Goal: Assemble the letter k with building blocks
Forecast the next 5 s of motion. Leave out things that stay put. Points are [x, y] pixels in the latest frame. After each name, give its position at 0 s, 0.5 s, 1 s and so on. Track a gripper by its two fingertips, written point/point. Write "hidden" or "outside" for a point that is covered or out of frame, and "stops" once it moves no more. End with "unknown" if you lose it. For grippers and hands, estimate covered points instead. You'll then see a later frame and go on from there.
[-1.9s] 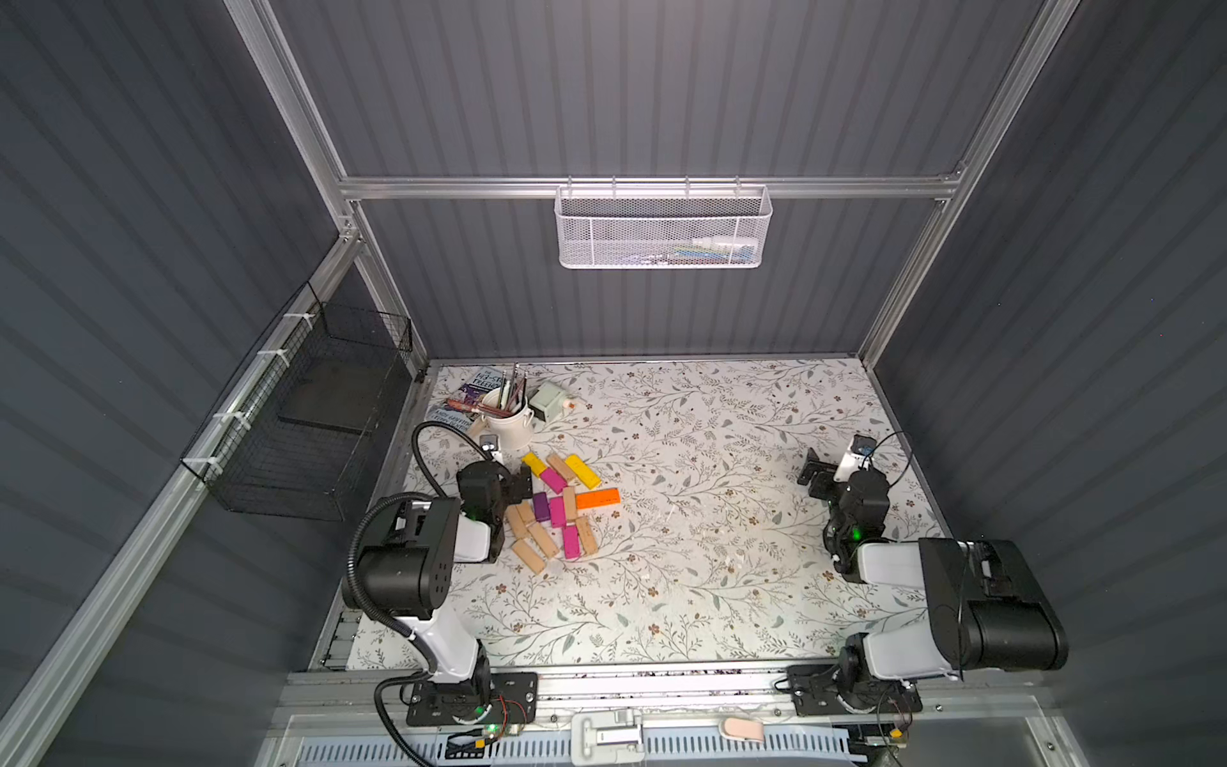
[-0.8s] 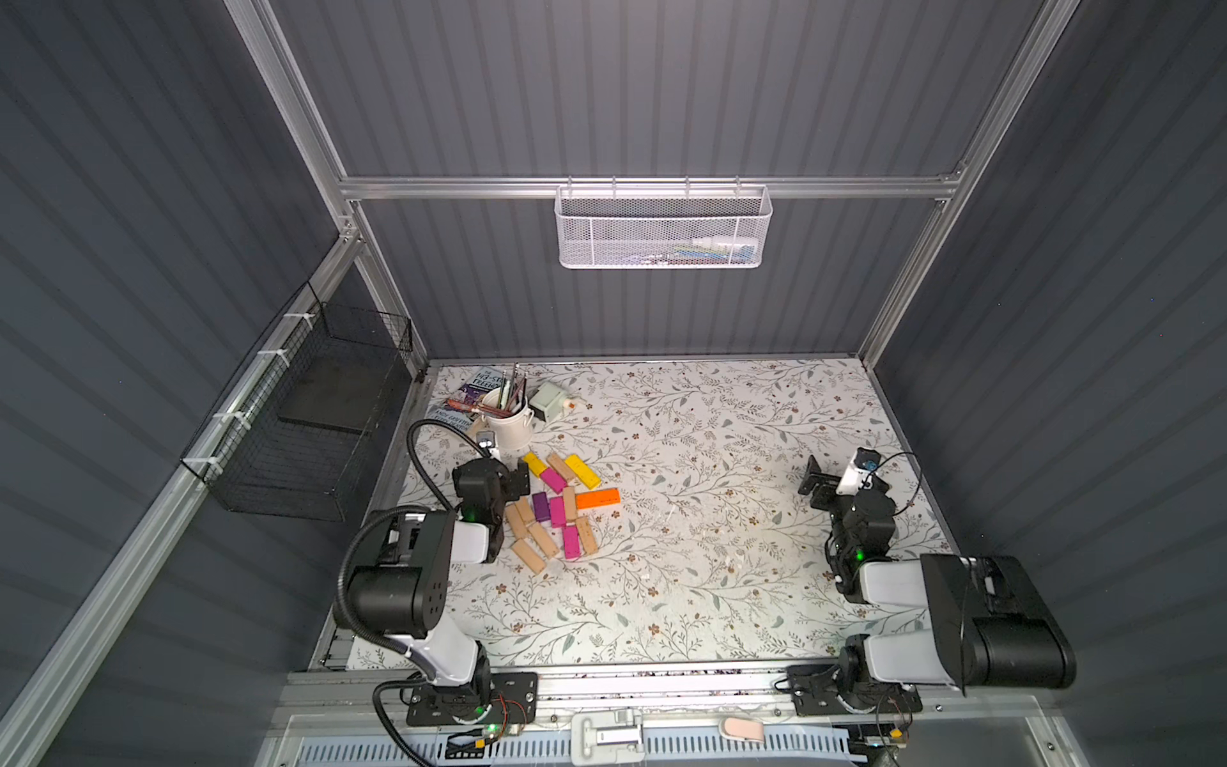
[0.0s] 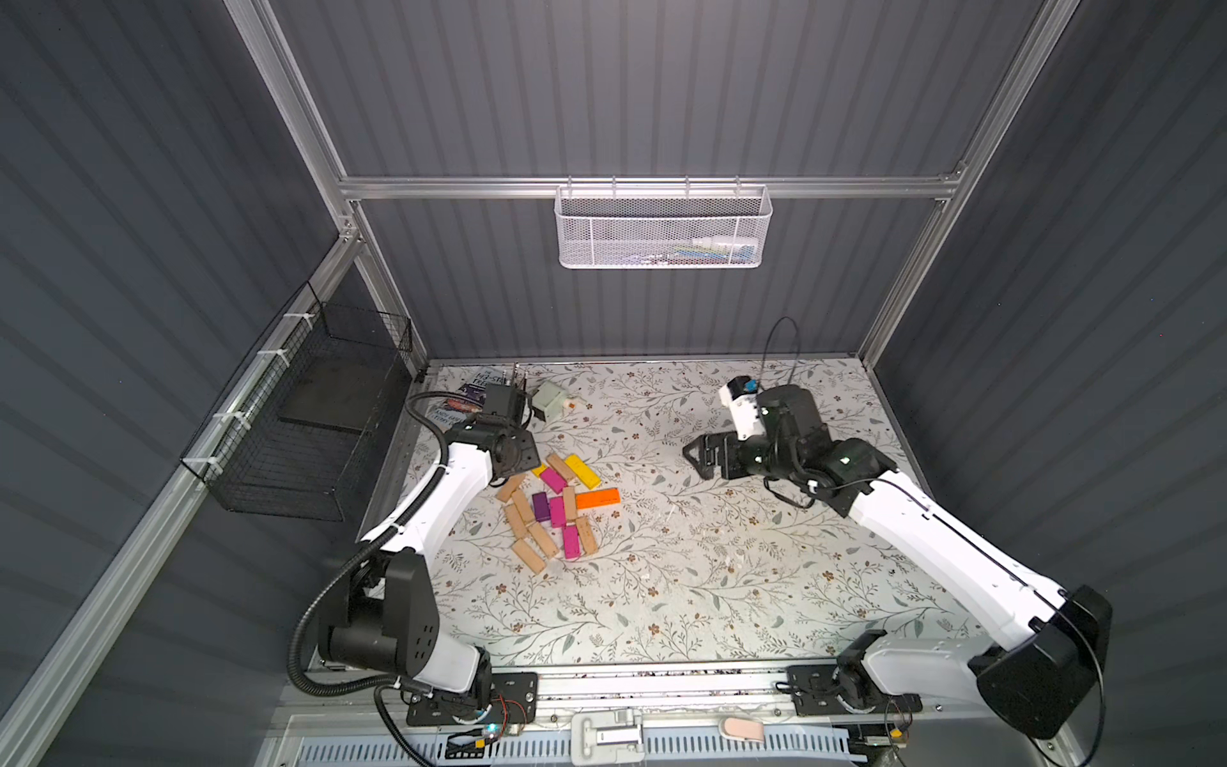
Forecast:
purple block: [541, 506] [541, 506] [541, 506] [541, 506] [589, 477] [686, 460] hidden [688, 464] stops
robot's left gripper: [498, 466]/[529, 456] [528, 493]/[548, 486] [533, 502]/[551, 497] [533, 505]/[546, 502] [584, 471]/[597, 469] [686, 454]/[699, 453] [687, 455]/[701, 454] [672, 458]/[692, 456] [612, 429]/[638, 431] [585, 467]/[623, 503] [584, 486]/[617, 528]
robot's right gripper: [684, 452]/[727, 445] [653, 487]/[697, 477] [649, 487]/[693, 477] [649, 486]/[693, 477] [680, 471]/[726, 470] [744, 474]/[793, 487] [748, 484]/[797, 498] [736, 489]/[785, 501] [698, 468]/[735, 474] [683, 455]/[710, 460] [685, 463]/[700, 465]

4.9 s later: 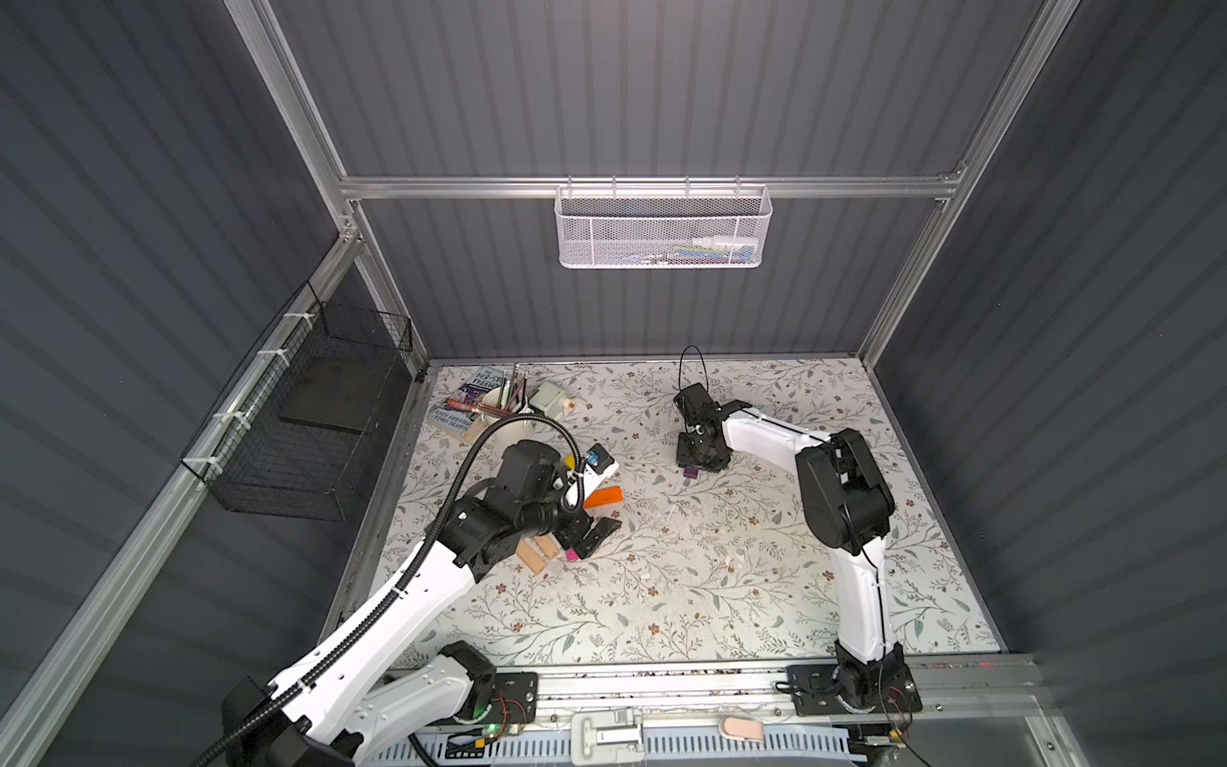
purple block: [690, 464] [700, 468] [744, 451] [771, 442] stops
robot's left gripper: [584, 483]/[618, 525] [589, 486]/[622, 527] [621, 479]/[650, 523] [622, 479]/[651, 523] [622, 480]/[652, 523] [620, 480]/[651, 523] [617, 479]/[649, 520] [599, 470]/[633, 499] [549, 475]/[571, 478] [534, 490]/[556, 486] [541, 483]/[562, 478]
robot's right gripper: [683, 462]/[702, 465] [694, 466]/[706, 467] [757, 441]/[770, 442] [760, 437]/[771, 437] [761, 441]/[773, 442] [761, 442]/[775, 443] [759, 442]/[777, 443] [768, 406]/[796, 410] [738, 456]/[772, 458] [725, 472]/[762, 474] [724, 478]/[762, 481]

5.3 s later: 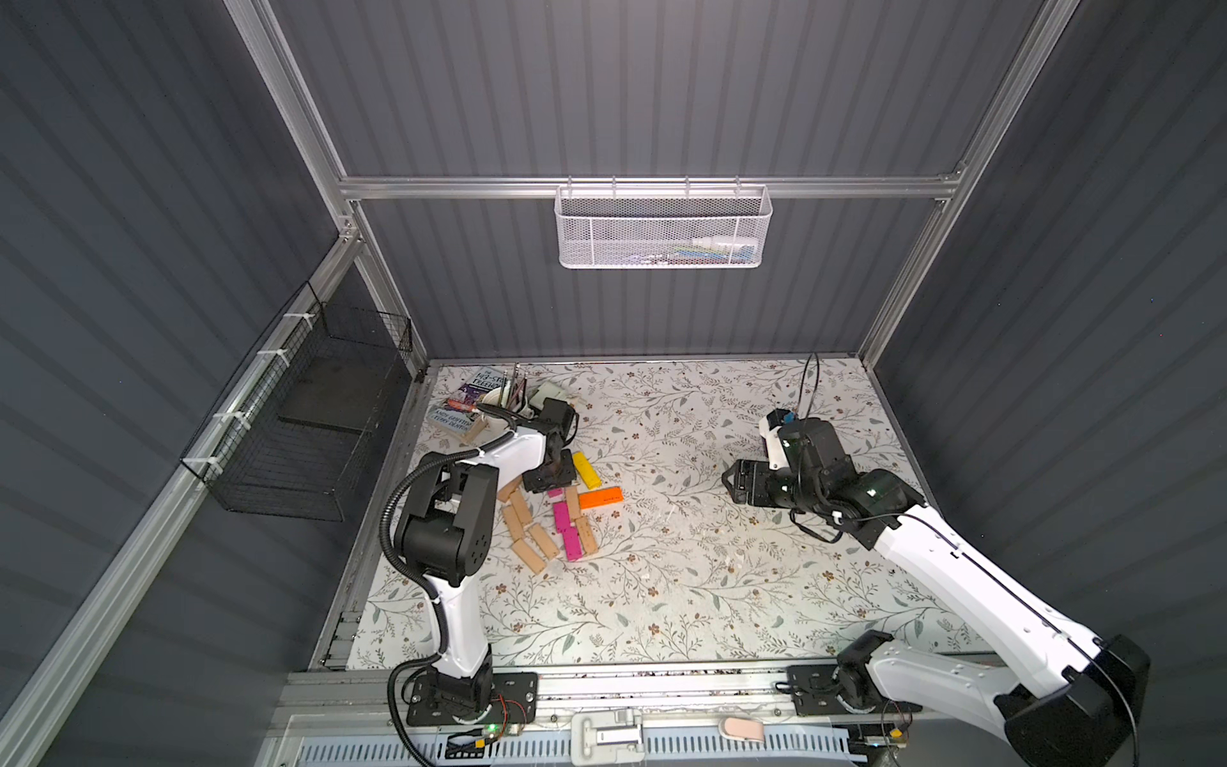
magenta block: [552, 483] hidden hidden hidden [707, 474] [707, 474] [707, 474] [707, 474] [707, 474] [721, 474] [744, 474]
robot's left gripper: [545, 485]/[560, 481] [564, 474]/[577, 470] [688, 476]/[701, 475] [702, 472]/[715, 472] [699, 473]/[718, 473] [622, 429]/[655, 428] [598, 473]/[635, 513] [602, 493]/[629, 542] stops
robot's right gripper: [723, 478]/[761, 481] [734, 468]/[777, 477] [767, 473]/[813, 490] [773, 479]/[821, 497] [772, 479]/[820, 498] [730, 468]/[778, 477] [707, 459]/[739, 462] [697, 465]/[720, 467] stops

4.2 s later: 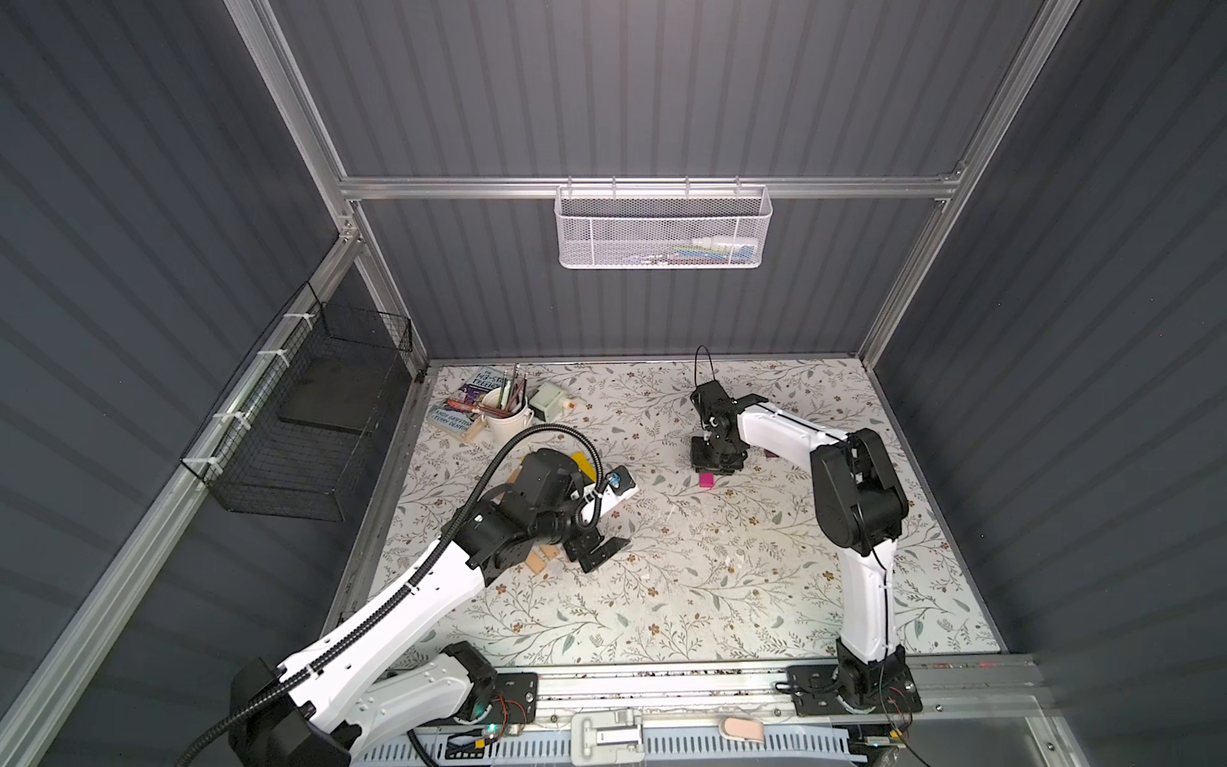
magenta block: [707, 474] [730, 474] [753, 474] [776, 474] [779, 477] [780, 479] [780, 479] [781, 479] [781, 476] stops
robot's right gripper: [697, 471]/[712, 472] [696, 471]/[711, 472] [703, 471]/[717, 470] [767, 470]/[782, 471] [774, 483]/[789, 484] [767, 475]/[785, 477] [769, 470]/[792, 472] [773, 475]/[792, 477] [773, 473]/[788, 474] stops

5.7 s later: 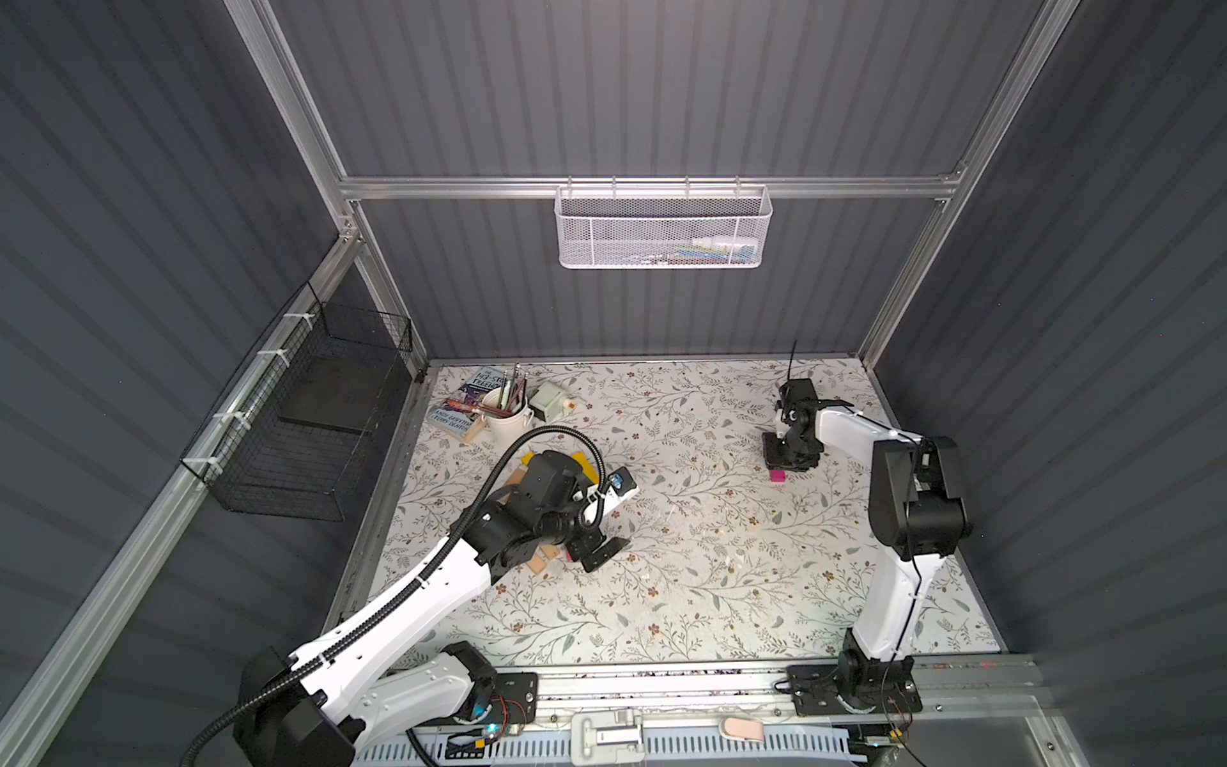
robot's left gripper: [601, 494]/[627, 543] [600, 495]/[626, 544] [593, 490]/[623, 536] [554, 477]/[586, 483] [532, 486]/[555, 481] [546, 509]/[567, 505] [550, 517]/[570, 514] [551, 519]/[569, 517] [542, 524]/[558, 523] [548, 519]/[562, 518] [674, 494]/[688, 496]
robot's right gripper: [766, 466]/[782, 467] [766, 466]/[782, 467] [764, 463]/[788, 465] [753, 450]/[795, 458] [701, 497]/[743, 496] [698, 497]/[741, 496] [696, 496]/[739, 496] [696, 495]/[739, 496] [697, 494]/[740, 495] [701, 490]/[746, 492] [746, 477]/[794, 491]

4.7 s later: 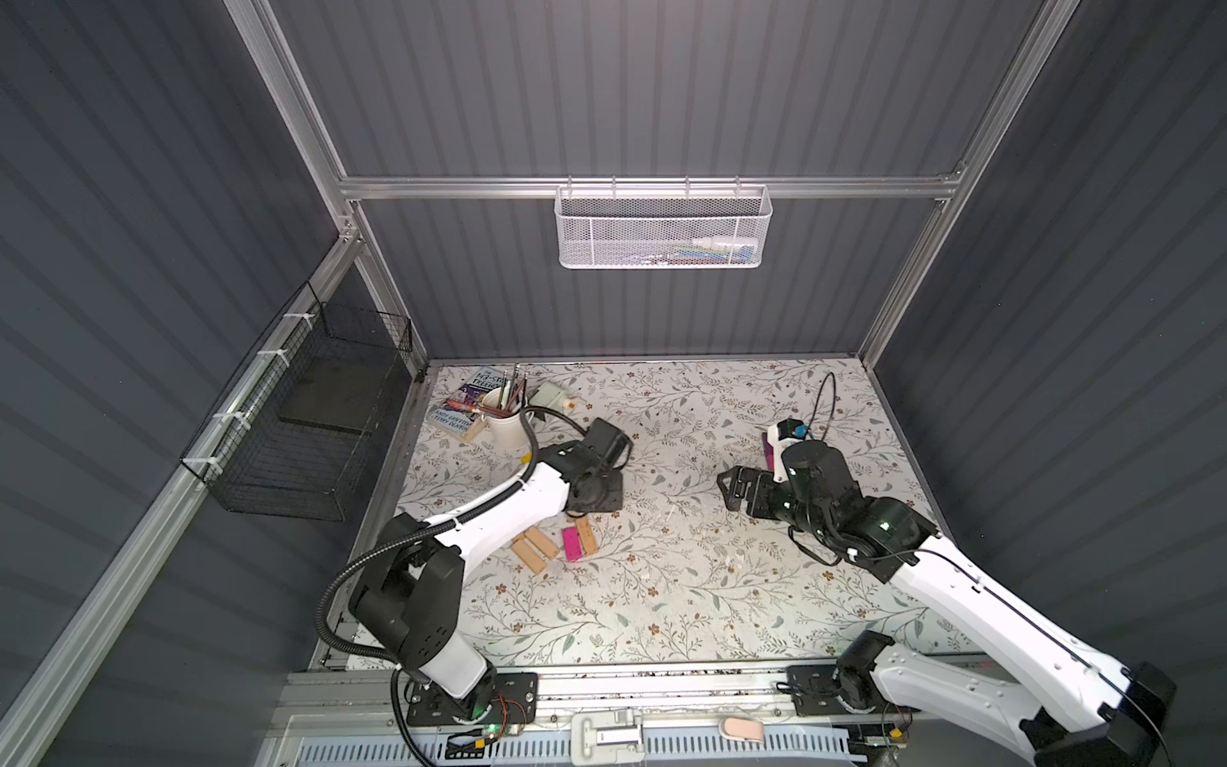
magenta block: hidden hidden hidden hidden [704, 487] [704, 487] [703, 487] [707, 486] [736, 479] [767, 486] [785, 505]
robot's left gripper: [596, 499]/[611, 499] [686, 496]/[700, 499] [695, 491]/[713, 494] [685, 480]/[704, 483] [635, 494]/[661, 513] [601, 512]/[630, 558] [595, 504]/[627, 552] [594, 503]/[626, 551] [597, 502]/[629, 550] [658, 482]/[682, 535] [651, 491]/[670, 548]
robot's right gripper: [719, 478]/[765, 485] [754, 480]/[803, 496] [762, 483]/[811, 500] [754, 485]/[801, 500] [703, 482]/[737, 489] [696, 474]/[721, 479] [694, 481]/[714, 484] [694, 485]/[712, 487] [703, 490]/[717, 490] [765, 490]/[780, 490] [779, 504]/[793, 504]

